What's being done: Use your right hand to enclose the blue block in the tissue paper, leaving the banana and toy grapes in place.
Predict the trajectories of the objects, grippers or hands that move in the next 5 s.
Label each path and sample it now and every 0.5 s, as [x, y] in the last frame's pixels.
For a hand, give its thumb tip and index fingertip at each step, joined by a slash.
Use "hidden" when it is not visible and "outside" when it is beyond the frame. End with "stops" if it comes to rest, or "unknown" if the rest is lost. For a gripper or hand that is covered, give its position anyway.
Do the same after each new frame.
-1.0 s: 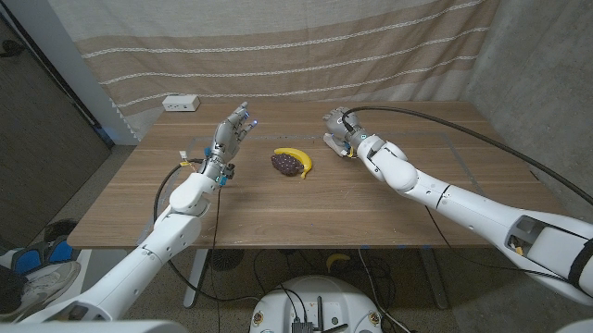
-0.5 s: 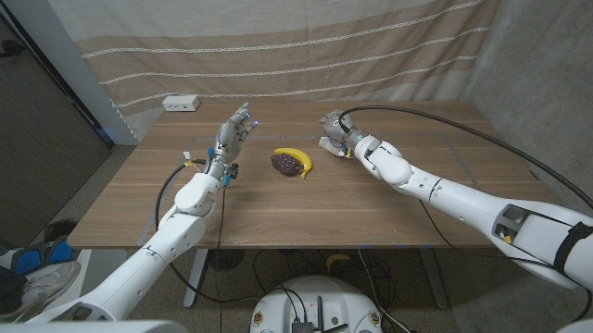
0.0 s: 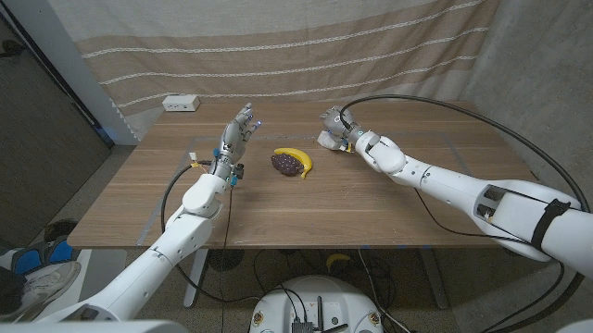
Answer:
left robot hand: [259, 123]/[250, 105] [265, 120]/[257, 101] [268, 118]/[260, 99] stops
right robot hand: [324, 133]/[322, 117] [327, 126]/[323, 108] [332, 122]/[327, 105] [337, 122]/[333, 107] [342, 122]/[336, 108] [346, 119]/[339, 102] [357, 112]/[352, 94] [360, 107]/[357, 94] [357, 100]/[352, 88] [367, 97]/[359, 81] [383, 100]/[380, 83]

